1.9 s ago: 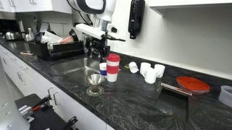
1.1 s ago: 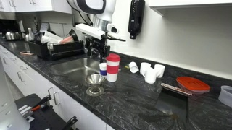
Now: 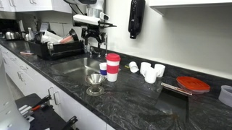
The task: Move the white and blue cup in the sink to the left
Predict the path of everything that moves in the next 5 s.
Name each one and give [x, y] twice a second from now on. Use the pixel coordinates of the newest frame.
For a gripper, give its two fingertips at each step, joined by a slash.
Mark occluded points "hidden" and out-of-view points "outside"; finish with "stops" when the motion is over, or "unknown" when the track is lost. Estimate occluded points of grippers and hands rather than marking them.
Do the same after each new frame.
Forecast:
gripper: [99, 49]/[87, 46] [100, 49]/[89, 47] [100, 49]/[89, 47] [108, 50]/[97, 49] [114, 53]/[105, 52] [115, 54]/[106, 53] [115, 60]/[105, 58] [112, 65]/[104, 62] [112, 66]/[103, 64] stops

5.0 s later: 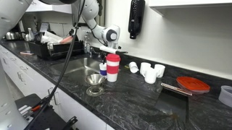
white cup with blue sleeve: [104, 72] [104, 72] [104, 72] [105, 72] [105, 71] [104, 71] [99, 70] [94, 70] [90, 69] [87, 66] [83, 64]
gripper: [112, 67]/[104, 65] [113, 67]/[104, 65] [112, 69]/[107, 67] [110, 69]/[109, 68] [110, 68]/[109, 68] [109, 68]/[108, 68] [105, 67]/[104, 67] [99, 67]/[98, 67] [95, 65]/[94, 64] [92, 63]/[91, 63] [88, 58]/[87, 58]

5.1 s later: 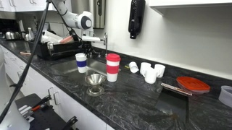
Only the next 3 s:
white cup with blue sleeve: [82, 63] [82, 63] [81, 64] [75, 67] [73, 70] stops
gripper: [87, 58]/[86, 58] [87, 58]/[86, 58] [86, 59]/[86, 59] [79, 60]/[78, 61] [77, 65]/[76, 65] [78, 64]/[75, 64] [81, 62]/[74, 63]

